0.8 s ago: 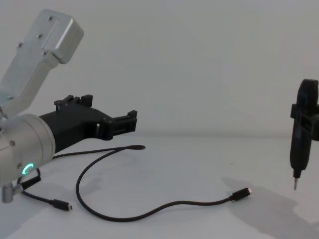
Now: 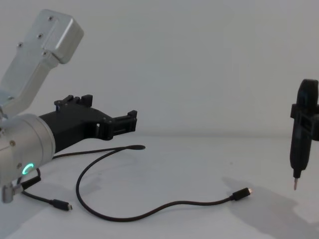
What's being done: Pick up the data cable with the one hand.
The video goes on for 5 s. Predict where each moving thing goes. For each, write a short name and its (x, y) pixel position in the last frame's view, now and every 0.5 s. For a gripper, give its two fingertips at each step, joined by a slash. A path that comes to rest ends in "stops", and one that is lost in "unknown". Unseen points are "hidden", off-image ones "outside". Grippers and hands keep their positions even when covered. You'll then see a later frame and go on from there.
left gripper: (88, 99)/(134, 115) (88, 99)/(134, 115) (89, 99)/(135, 115) (106, 110)/(148, 130) (125, 133)/(159, 162) (138, 150)/(168, 178) (151, 167)/(178, 194) (157, 174)/(185, 199) (160, 177)/(187, 202) (160, 179)/(187, 205) (160, 182)/(187, 207)

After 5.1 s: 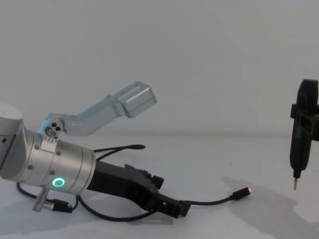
black data cable: (120, 183) (118, 182) (112, 180) (110, 178) (113, 169) (117, 160) (119, 156) stops
black tester pen: (303, 129) (303, 129) (303, 129) (305, 125) (315, 102) (318, 82) (310, 68) (299, 64) (292, 63) (291, 65) (291, 69)
left gripper: (160, 182)/(187, 208) (166, 188)/(183, 205) (170, 193)/(174, 199) (171, 191)/(174, 196) (177, 171)/(180, 175) (182, 154)/(184, 159) (184, 147)/(186, 152) (185, 145)/(186, 150) stops
right gripper: (294, 111)/(302, 115) (294, 111)/(302, 115) (294, 111)/(302, 115) (296, 106)/(305, 110) outside outside outside (303, 33)/(309, 36) (300, 35)/(306, 37) (297, 38)/(303, 41) (297, 43)/(303, 46)

